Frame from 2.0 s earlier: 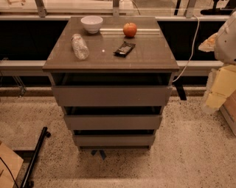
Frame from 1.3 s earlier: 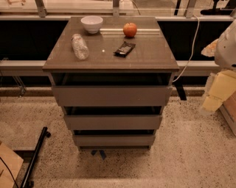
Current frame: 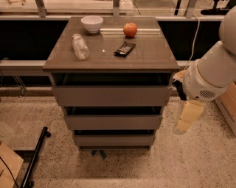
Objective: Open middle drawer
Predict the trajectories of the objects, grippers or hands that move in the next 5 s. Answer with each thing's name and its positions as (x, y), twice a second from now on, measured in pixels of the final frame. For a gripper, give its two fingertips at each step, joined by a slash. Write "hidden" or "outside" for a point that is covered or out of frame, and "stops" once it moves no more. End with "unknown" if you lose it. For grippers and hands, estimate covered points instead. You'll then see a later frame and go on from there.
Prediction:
robot gripper: (174, 77)/(178, 132) (168, 86)/(171, 134) (166, 90)/(167, 137) (161, 95)/(158, 139) (159, 99)/(154, 140) (158, 103)/(150, 143) (153, 108)/(145, 145) (147, 111)/(139, 143) (145, 111)/(138, 142) (146, 109)/(138, 139) (147, 108)/(138, 137)

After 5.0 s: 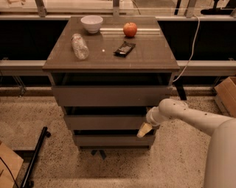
grey drawer: (113, 119) (113, 119) (113, 119) (113, 121) (112, 122) (112, 122) (113, 123) stops
robot gripper: (147, 108)/(138, 137) (148, 110)/(139, 133) (147, 114)/(140, 127) (146, 116)/(141, 127) (145, 118)/(142, 127) (145, 120)/(142, 128) (146, 122)/(143, 130) (145, 121)/(143, 129) (145, 119)/(141, 130) (149, 118)/(141, 141) (151, 123)/(143, 147)

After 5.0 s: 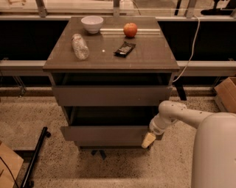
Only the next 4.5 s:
grey drawer: (113, 125) (113, 125) (113, 125) (113, 126) (113, 127) (113, 128) (113, 129) (113, 131) (113, 133) (112, 134)
robot gripper: (151, 123)/(143, 147) (149, 126)/(145, 139) (149, 129)/(147, 135) (150, 131)/(148, 136) (151, 131)/(148, 141) (152, 131)/(148, 149) (153, 130)/(148, 157) (153, 134)/(149, 158) (153, 140)/(150, 156) (153, 144)/(151, 154)

